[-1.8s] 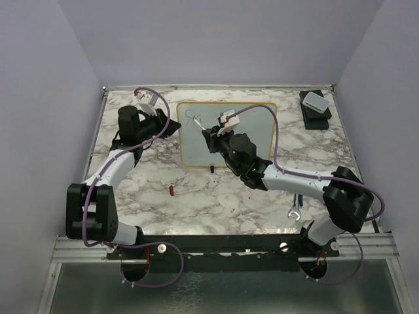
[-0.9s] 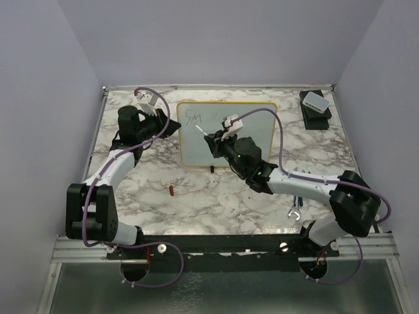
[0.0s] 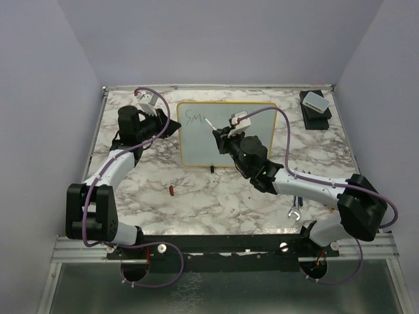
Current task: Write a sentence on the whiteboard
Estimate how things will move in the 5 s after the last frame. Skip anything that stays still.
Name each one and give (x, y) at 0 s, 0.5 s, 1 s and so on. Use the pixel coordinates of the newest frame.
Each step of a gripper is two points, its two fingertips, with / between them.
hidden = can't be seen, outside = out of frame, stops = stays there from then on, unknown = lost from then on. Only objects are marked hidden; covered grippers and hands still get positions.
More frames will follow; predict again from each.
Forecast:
white marker pen: (213, 128) (214, 131) (215, 132) (214, 129) (215, 126) (216, 123) (218, 122) (219, 124) (220, 133) (223, 133) (224, 132)
robot's right gripper: (215, 130)/(217, 129) (216, 131)/(217, 130) (217, 136)/(218, 135) (217, 132)/(218, 131) (215, 128)/(216, 128) (216, 128)/(217, 127) (220, 124)/(221, 123) (221, 125)/(222, 125) (221, 135)/(222, 135) (226, 136)/(227, 135) (226, 135)/(227, 134)

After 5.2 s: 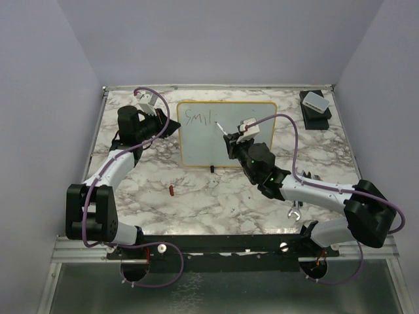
white marker pen: (225, 132) (225, 128) (224, 131) (223, 134) (227, 136) (232, 134) (230, 133) (231, 133) (231, 133) (229, 135) (237, 131)
robot's right gripper: (227, 134)/(228, 134) (227, 130)/(229, 130) (224, 132)/(225, 131) (225, 136)/(227, 136) (229, 137)/(230, 137) (234, 136)/(235, 136) (233, 135)/(234, 135) (233, 135)/(234, 135) (234, 135)/(235, 135) (231, 137)/(232, 136) (239, 133)/(240, 132)

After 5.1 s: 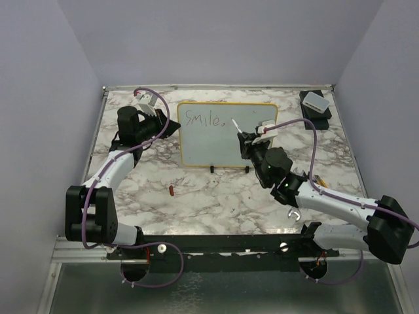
white marker pen: (239, 130) (240, 130) (236, 129) (236, 131) (240, 132) (236, 135) (241, 132) (244, 132) (245, 134) stops
robot's right gripper: (240, 132)/(242, 132) (242, 132)/(244, 131) (237, 131)/(239, 130) (238, 133)/(240, 132) (242, 134)/(244, 134) (238, 137)/(239, 137) (242, 136)/(243, 135) (250, 132)/(252, 131) (247, 134)/(249, 134) (246, 144)/(247, 144) (250, 139)/(251, 138)

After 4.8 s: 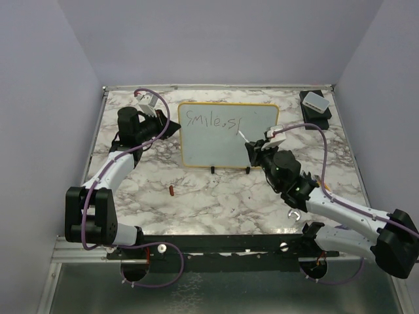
white marker pen: (246, 140) (247, 132) (248, 129) (251, 128) (250, 132) (248, 133) (248, 133) (254, 131) (253, 132) (254, 135) (253, 138)
robot's left gripper: (178, 124)/(179, 124) (178, 124)/(179, 124) (178, 124)/(179, 125) (178, 124)/(179, 124) (176, 124)/(182, 125) (180, 127)/(187, 129) stops
robot's right gripper: (248, 142)/(249, 142) (248, 134)/(250, 134) (249, 131)/(251, 130) (253, 130)/(254, 130) (252, 134)/(253, 134) (249, 135)/(251, 134) (250, 135)/(251, 135) (255, 133)/(256, 133) (256, 133)/(257, 133) (254, 138)/(256, 138) (254, 140)/(256, 139)

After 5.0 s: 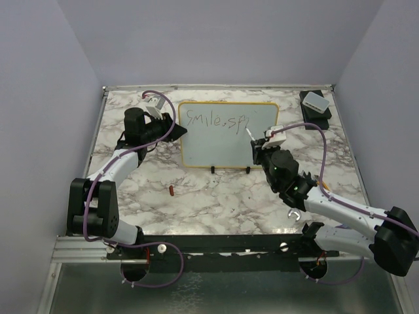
white marker pen: (253, 138) (257, 132) (257, 131) (255, 132) (260, 133) stops
robot's right gripper: (254, 140)/(256, 140) (257, 132)/(259, 132) (258, 132)/(259, 132) (256, 134)/(257, 134) (260, 135)/(262, 135) (263, 134)/(265, 134) (260, 134)/(261, 134) (259, 134)/(261, 134) (259, 134)/(261, 134) (259, 137)/(261, 137) (263, 136)/(265, 136)

